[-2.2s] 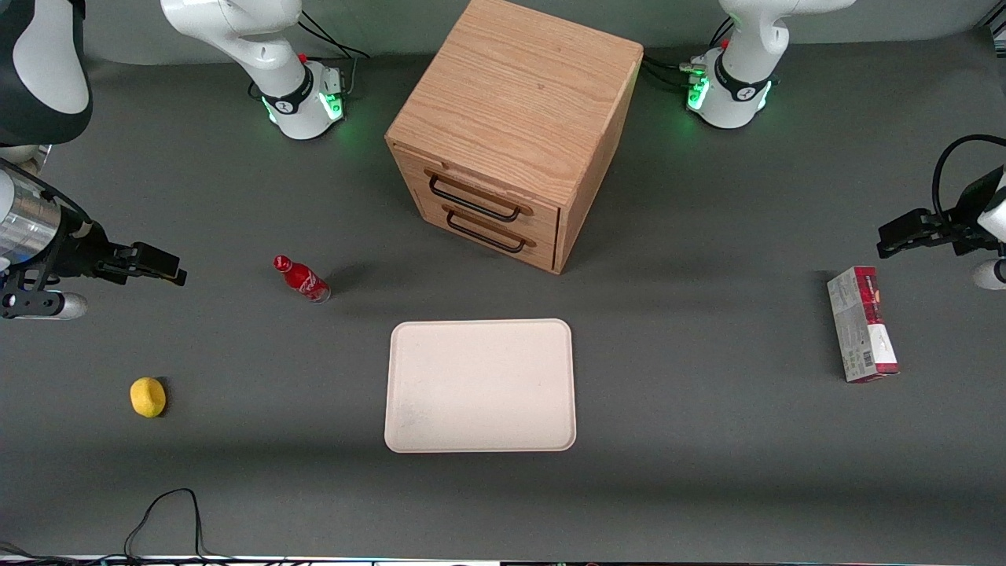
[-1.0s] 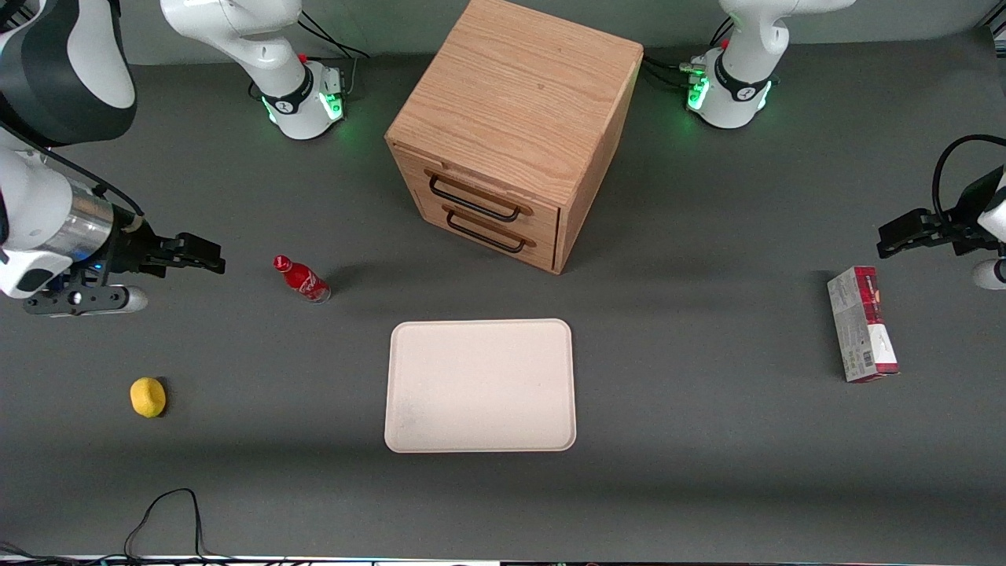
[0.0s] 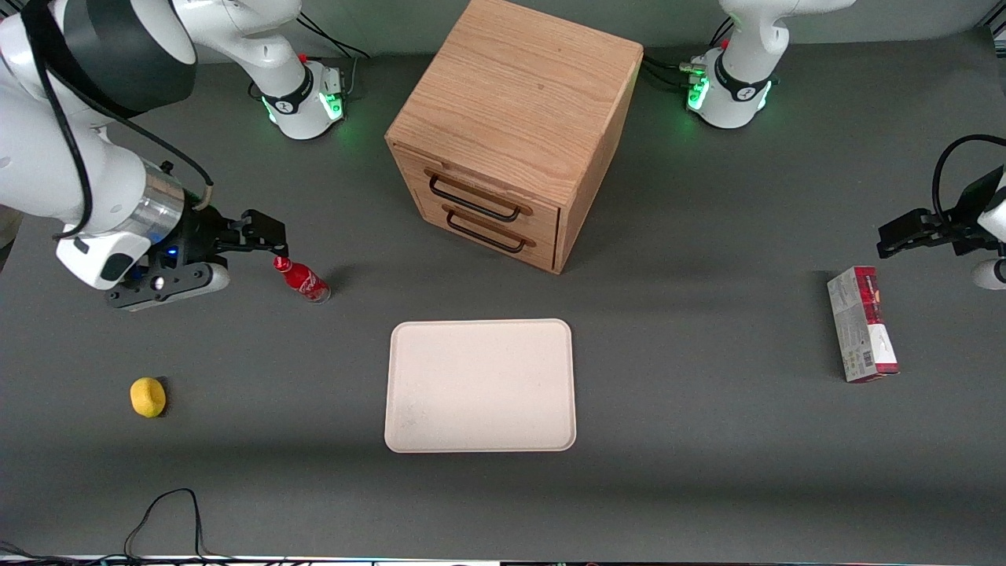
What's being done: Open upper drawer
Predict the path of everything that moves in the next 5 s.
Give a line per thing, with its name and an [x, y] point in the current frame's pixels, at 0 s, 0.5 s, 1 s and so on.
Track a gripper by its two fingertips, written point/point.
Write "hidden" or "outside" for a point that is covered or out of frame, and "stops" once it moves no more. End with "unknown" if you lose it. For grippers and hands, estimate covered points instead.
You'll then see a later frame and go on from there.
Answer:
gripper: [228, 267]/[284, 252] [265, 254]/[321, 234] [324, 235]/[377, 208] [361, 245]/[407, 211] [398, 252]/[439, 215] [435, 253]/[467, 210] [446, 247]/[472, 202] [444, 248]/[468, 203] [450, 234]/[473, 190] stops

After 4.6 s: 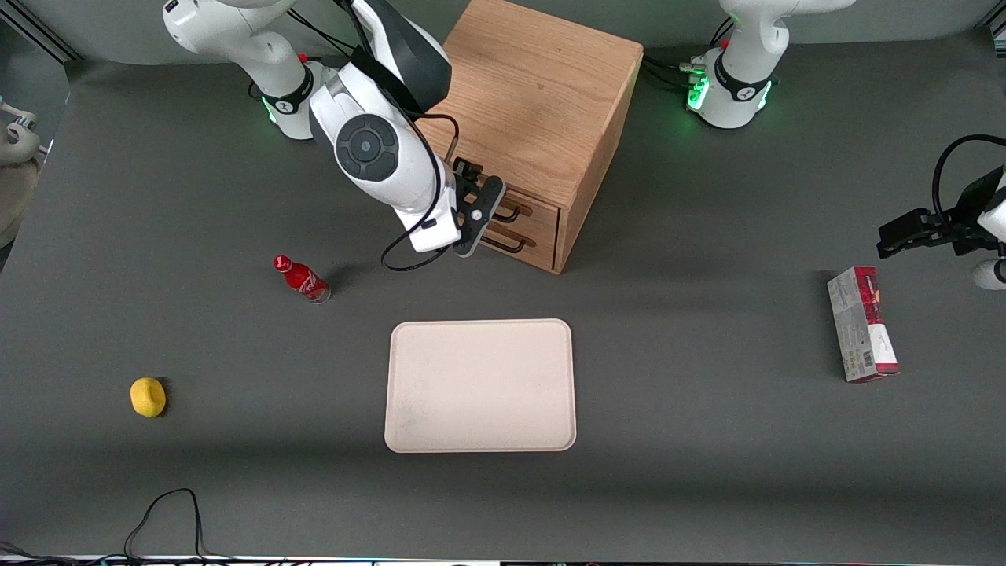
upper wooden drawer: [505, 138] [505, 138] [505, 138] [504, 139] [501, 146] [493, 160] [485, 175] [476, 191] [466, 211] [456, 227] [448, 242]
gripper: [452, 236]/[475, 192] [453, 238]/[475, 194] [456, 252]/[477, 209] [456, 254]/[478, 211] [447, 262]/[469, 219] [431, 279]/[455, 237] [433, 293]/[458, 250] [420, 318]/[448, 275] [407, 335]/[436, 292] [395, 351]/[424, 309] [378, 369]/[408, 326]

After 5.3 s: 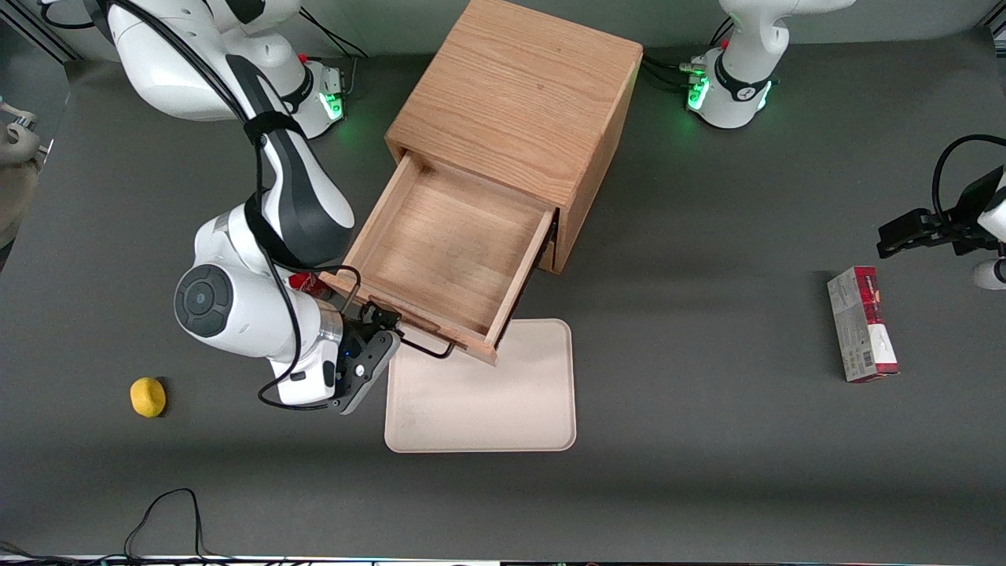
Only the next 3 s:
gripper: [368, 378]/[399, 335] [364, 385]/[396, 340] [315, 378]/[350, 332] [255, 361]/[301, 325] [186, 300]/[238, 279] [140, 242]/[192, 230] [102, 235]/[158, 227]

